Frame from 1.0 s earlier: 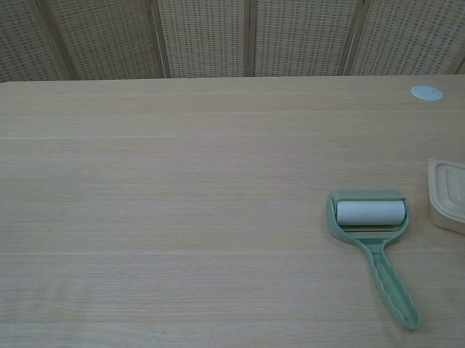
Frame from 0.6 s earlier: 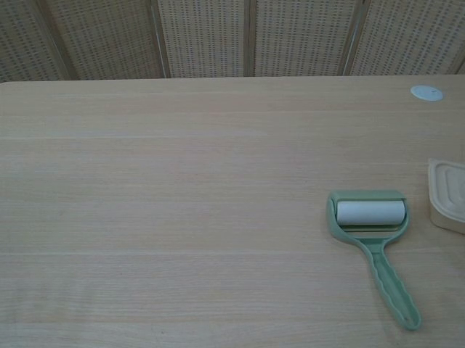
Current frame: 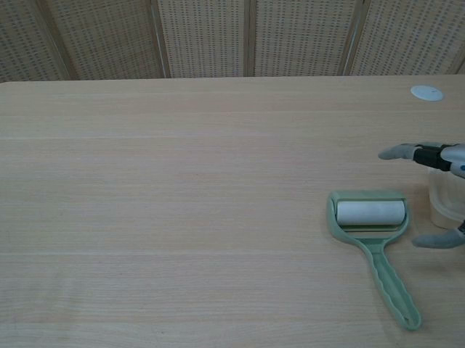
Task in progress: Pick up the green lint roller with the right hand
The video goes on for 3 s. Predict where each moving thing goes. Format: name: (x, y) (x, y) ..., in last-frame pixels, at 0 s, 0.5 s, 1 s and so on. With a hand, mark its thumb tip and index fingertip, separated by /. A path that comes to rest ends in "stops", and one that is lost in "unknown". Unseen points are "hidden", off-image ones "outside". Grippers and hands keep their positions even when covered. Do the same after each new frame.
green lint roller: (376, 238) (376, 238) (376, 238) (373, 239) (369, 221) (355, 122) (322, 22)
right robot hand: (413, 242)/(379, 156) (381, 246)/(347, 167) (377, 242)/(337, 167) (372, 243)/(347, 192) (371, 227)/(347, 172) (356, 136)/(336, 61) (321, 39)/(304, 8)

